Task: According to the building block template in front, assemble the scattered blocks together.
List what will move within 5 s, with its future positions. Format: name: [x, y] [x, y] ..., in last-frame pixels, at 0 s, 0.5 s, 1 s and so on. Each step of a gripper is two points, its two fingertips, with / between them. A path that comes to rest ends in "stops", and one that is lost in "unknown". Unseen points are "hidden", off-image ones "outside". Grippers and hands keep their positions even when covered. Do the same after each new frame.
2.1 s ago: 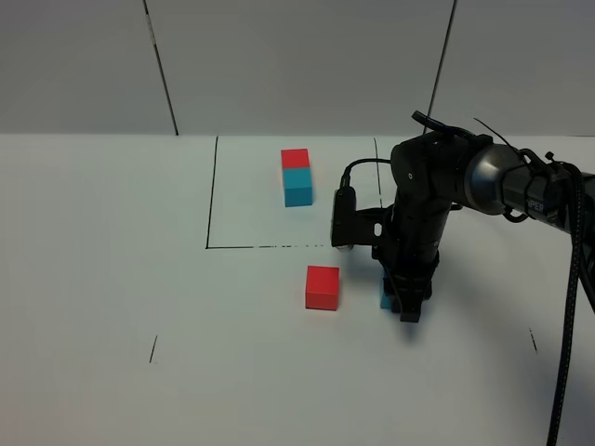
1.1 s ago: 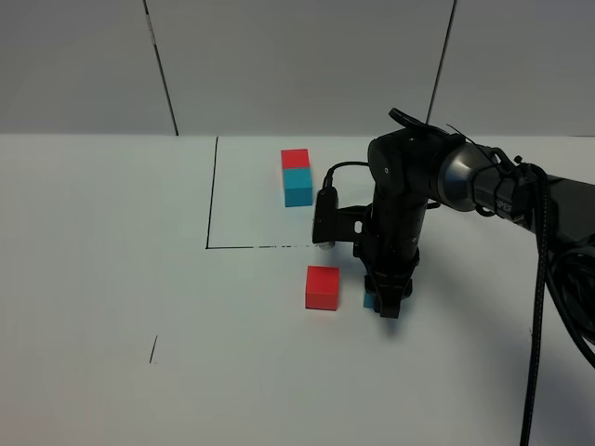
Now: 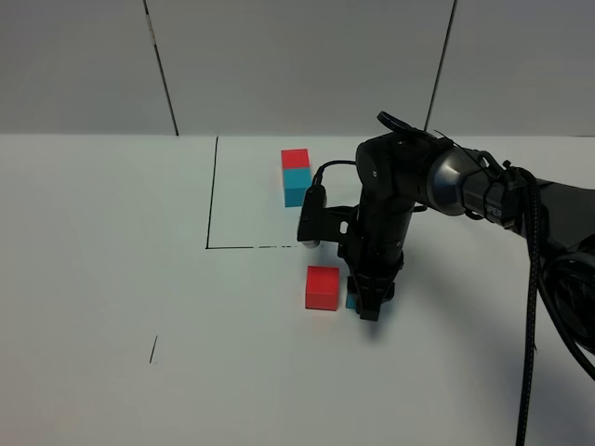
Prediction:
black robot gripper: [369, 318]/[367, 284] [365, 320]/[364, 286] [360, 322]/[360, 288] [358, 328]/[359, 283] [357, 334]/[358, 279] [355, 332]/[357, 271] [348, 302]/[359, 249] [400, 225]/[428, 197] [481, 187]/[502, 166] [508, 232]/[529, 208] [511, 229]/[531, 205]

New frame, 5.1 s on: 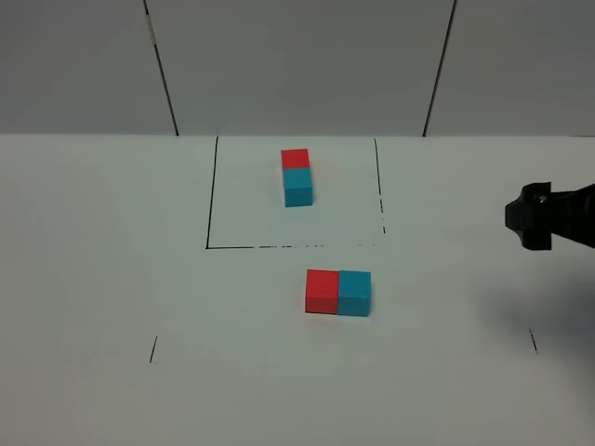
red cube: [322, 292] [322, 292] [322, 292] [322, 292] [322, 292] [322, 292] [322, 292] [322, 291] [322, 287] [322, 285] [311, 277]
blue cube: [354, 294] [354, 294] [354, 294] [354, 294] [354, 294] [354, 294] [354, 294] [354, 293] [354, 289] [354, 286] [341, 286]
black robot gripper: [511, 228]/[532, 204] [452, 258]/[466, 223] [387, 286]/[390, 238] [353, 306]/[353, 250] [340, 320]/[340, 261] [338, 328]/[339, 268] [340, 330]/[340, 270] [337, 325]/[338, 275] [340, 317]/[340, 283] [340, 318]/[340, 283] [318, 306]/[333, 276]

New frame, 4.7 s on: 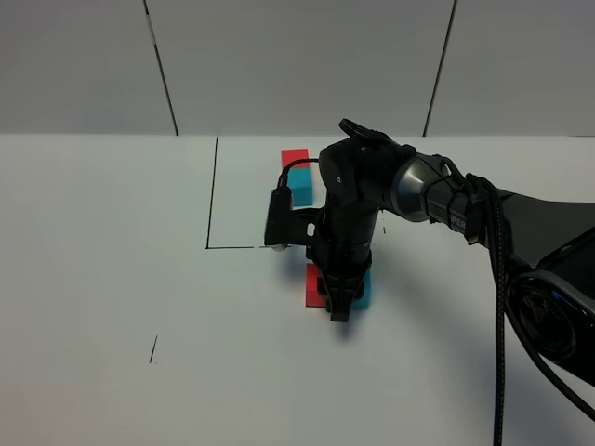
red cube: [322, 285] [304, 270] [315, 254] [318, 253] [325, 266] [321, 279] [315, 289] stops
blue cube: [354, 287] [331, 285] [313, 277] [315, 277] [325, 290] [321, 303] [315, 315] stops
black robot gripper: [339, 319]/[339, 283] [302, 296]/[329, 270] [288, 277]/[332, 271] [293, 273]/[336, 273] [304, 288]/[345, 288] [300, 301]/[340, 300] [295, 313]/[334, 312] [297, 312]/[336, 309] [295, 314]/[337, 311] [311, 296]/[363, 297] [361, 239]/[429, 248]

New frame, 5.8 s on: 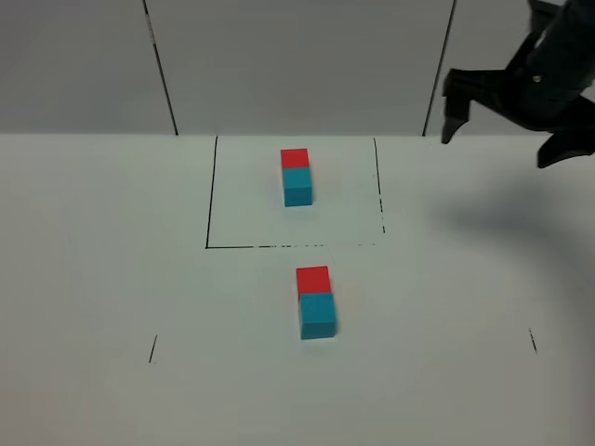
black robot gripper: [444, 142]/[540, 166] [535, 173]/[593, 195] outside outside outside outside outside outside outside outside outside

